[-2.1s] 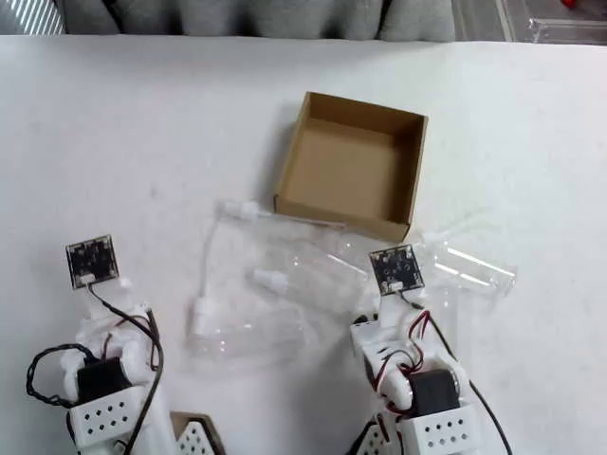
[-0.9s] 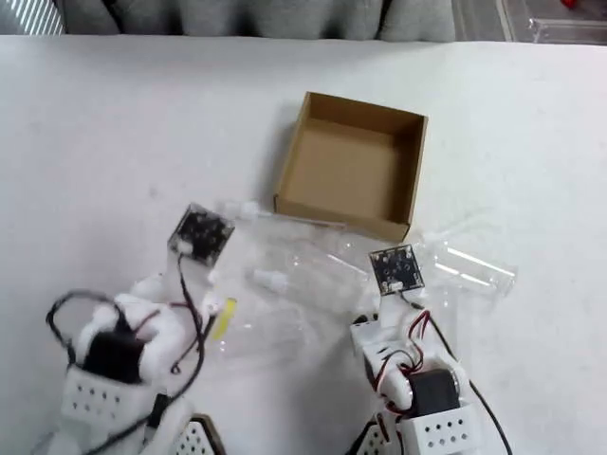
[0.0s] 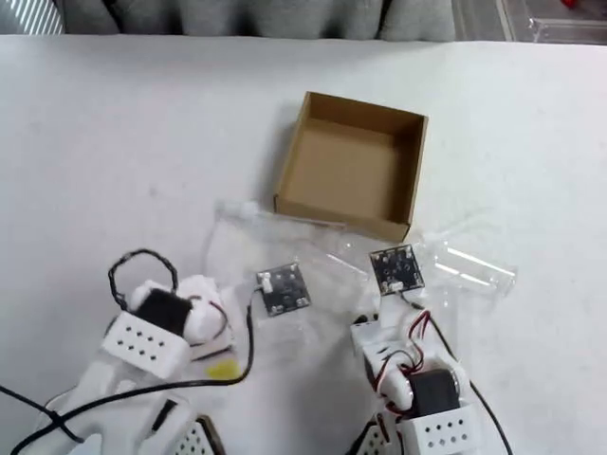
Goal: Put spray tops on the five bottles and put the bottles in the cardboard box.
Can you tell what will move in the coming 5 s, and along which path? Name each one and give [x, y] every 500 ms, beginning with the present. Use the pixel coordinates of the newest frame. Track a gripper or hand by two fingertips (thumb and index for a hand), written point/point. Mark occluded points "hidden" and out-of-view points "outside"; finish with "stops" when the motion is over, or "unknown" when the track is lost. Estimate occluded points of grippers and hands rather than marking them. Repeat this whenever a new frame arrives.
clear plastic bottle: [249, 338] [249, 338] [238, 306] [175, 268] [110, 264] [120, 278] [121, 280] [121, 280] [126, 282] stops
left gripper: [226, 318]/[230, 375] [230, 313]/[243, 370] [215, 293]/[234, 332] [156, 278]/[197, 292] [97, 289]/[150, 283] [102, 297]/[169, 293] [105, 286]/[165, 304] [119, 270]/[128, 337] [134, 268]/[127, 333] [139, 269]/[125, 331] [140, 269]/[129, 329]

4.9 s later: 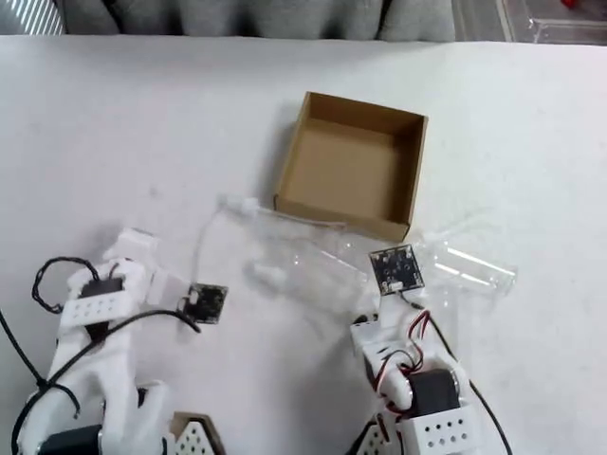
clear plastic bottle: [128, 282] [144, 284] [177, 289] [180, 289] [180, 289] [175, 288] [159, 285] [115, 267] [98, 266] [76, 270] [59, 278]
white spray top with tube: [197, 282] [200, 283] [210, 286] stops
left gripper: [142, 269]/[125, 329] [137, 268]/[152, 330] [148, 270]/[193, 332] [156, 268]/[186, 333] [164, 268]/[187, 324] [159, 269]/[188, 301] [134, 269]/[183, 268] [93, 258]/[139, 246] [75, 258]/[119, 241] [53, 267]/[94, 246] [40, 281]/[77, 254]
right gripper: [373, 305]/[383, 302] [373, 305]/[383, 302] [373, 305]/[383, 302] [373, 305]/[383, 302] [373, 305]/[383, 302] [373, 305]/[383, 302] [372, 305]/[383, 302] [370, 309]/[381, 304] [362, 325]/[371, 311] [330, 337]/[338, 313] [237, 355]/[231, 322]

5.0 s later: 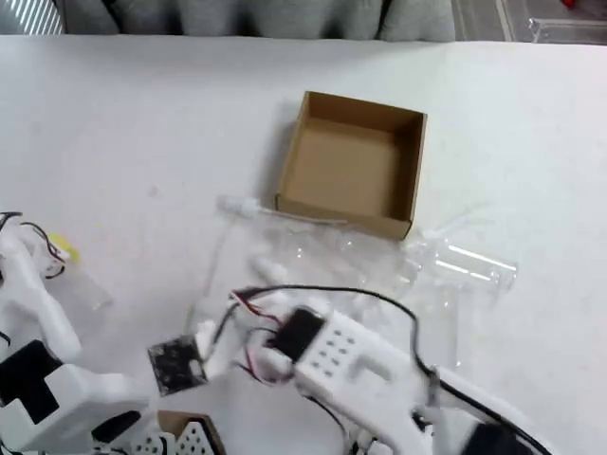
clear plastic bottle: [59, 278] [59, 278] [63, 276] [89, 256] [127, 223] [195, 230] [241, 244] [235, 242] [232, 239] [230, 237] [224, 238]
white spray top with tube: [210, 286] [210, 286] [210, 286] hidden [349, 237] [384, 202] [375, 148] [303, 143] [266, 148] [253, 160] [243, 173]
left gripper: [40, 281]/[77, 254] [40, 281]/[78, 254] [44, 276]/[83, 251] [71, 255]/[115, 235] [111, 223]/[165, 210] [179, 213]/[232, 219] [233, 220]/[286, 244] [222, 215]/[273, 238] [218, 210]/[267, 235] [219, 206]/[267, 233] [213, 207]/[260, 233]
right gripper: [237, 355]/[231, 322] [212, 334]/[201, 303] [218, 305]/[213, 286] [266, 266]/[273, 248] [326, 238]/[344, 223] [367, 183]/[398, 180] [349, 114]/[399, 112] [272, 112]/[319, 103] [233, 118]/[274, 107] [218, 131]/[254, 119] [209, 150]/[241, 137]

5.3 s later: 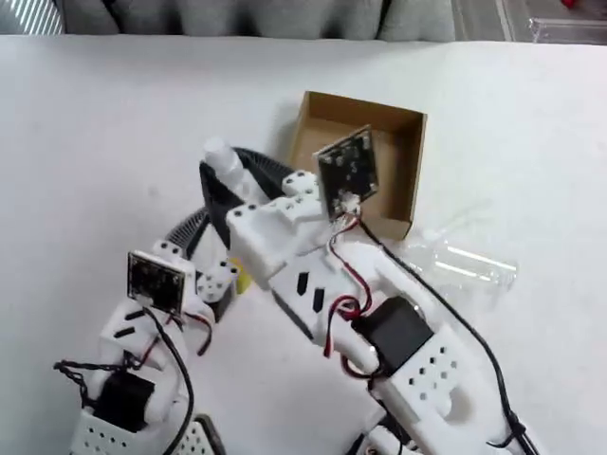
white spray top with tube: [237, 180] [234, 185] [232, 187] [225, 188] [224, 188] [224, 188] [223, 191] [222, 194] [225, 190] stops
left gripper: [210, 208]/[256, 233] [207, 201]/[256, 224] [208, 201]/[261, 216] [202, 203]/[254, 215] [200, 204]/[253, 216] [200, 204]/[253, 216] [200, 204]/[253, 216] [200, 204]/[253, 216] [202, 204]/[254, 216] stops
right gripper: [203, 162]/[233, 148] [220, 150]/[240, 142] [295, 160]/[306, 158] [305, 190]/[315, 190] [288, 202]/[298, 201] [269, 209]/[279, 208] [252, 187]/[262, 184] [258, 154]/[268, 151] [346, 160]/[358, 157] [389, 170]/[403, 167] [395, 180]/[411, 177]

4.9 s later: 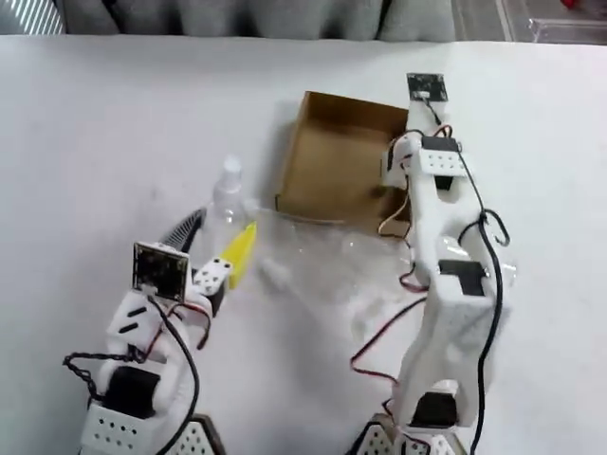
clear plastic bottle: [223, 235] [215, 232] [213, 231] [213, 231] [205, 214] [206, 166] [241, 111] [261, 102] [269, 109] [270, 116] [269, 120]
white spray top with tube: [229, 193] [220, 191] [218, 191] [218, 191] [205, 176] [207, 123] [247, 66] [266, 61] [273, 72] [273, 81] [272, 85]
cardboard box: [353, 164] [325, 175] [312, 190] stops
white spray top with tube: [270, 211] [257, 237] [246, 259] stops
white spray top with tube: [286, 292] [280, 303] [268, 317] stops
clear plastic bottle: [322, 265] [316, 276] [303, 296] stops
clear plastic bottle: [465, 264] [463, 257] [461, 253] [461, 253] [461, 253] [461, 253] [461, 253] [461, 249] stops
clear plastic bottle: [372, 261] [372, 269] [366, 285] stops
left gripper: [205, 208]/[256, 222] [197, 207]/[248, 217] [195, 207]/[247, 216] [195, 207]/[247, 216] [183, 184]/[242, 196] [184, 134]/[248, 143] [224, 84]/[280, 96] [246, 80]/[295, 87] [254, 89]/[300, 94] [255, 97]/[299, 101] [255, 101]/[297, 105]
right gripper: [398, 178]/[415, 176] [381, 186]/[395, 179] [374, 195]/[388, 190] [369, 187]/[384, 183] [390, 217]/[405, 212] [423, 273]/[438, 270] [447, 302]/[466, 303] [441, 310]/[466, 313] [434, 310]/[463, 313] stops
human hand: outside outside outside outside outside outside outside [237, 453]/[241, 448] [236, 446]/[237, 428] [236, 446]/[234, 420] [238, 451]/[236, 431]

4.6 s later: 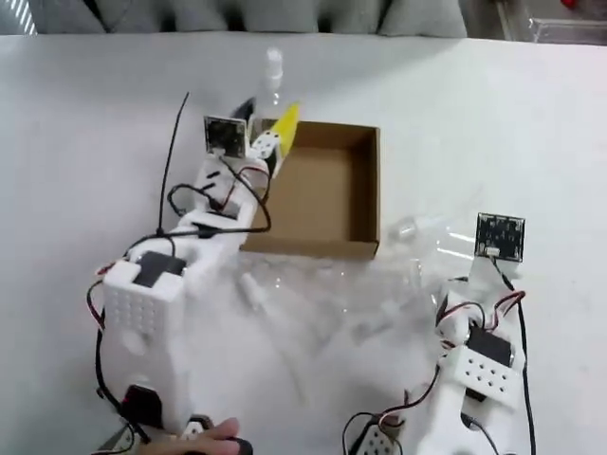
clear plastic bottle: [268, 117] [269, 121] [270, 125] [273, 131] [279, 136] stops
white spray top with tube: [272, 82] [272, 86] [271, 91] [274, 99] [282, 107] [280, 112] stops
left gripper: [254, 98]/[298, 102] [255, 102]/[297, 106] [254, 108]/[302, 114] [252, 113]/[313, 124] [252, 114]/[315, 126] [252, 118]/[316, 131] [242, 128]/[310, 143] [219, 176]/[292, 191] [206, 239]/[284, 250] [224, 273]/[300, 282] [268, 272]/[335, 283]
human hand: [236, 448]/[234, 424] [238, 452]/[236, 433] [237, 453]/[238, 442] [235, 453]/[239, 447] outside outside outside outside outside outside outside

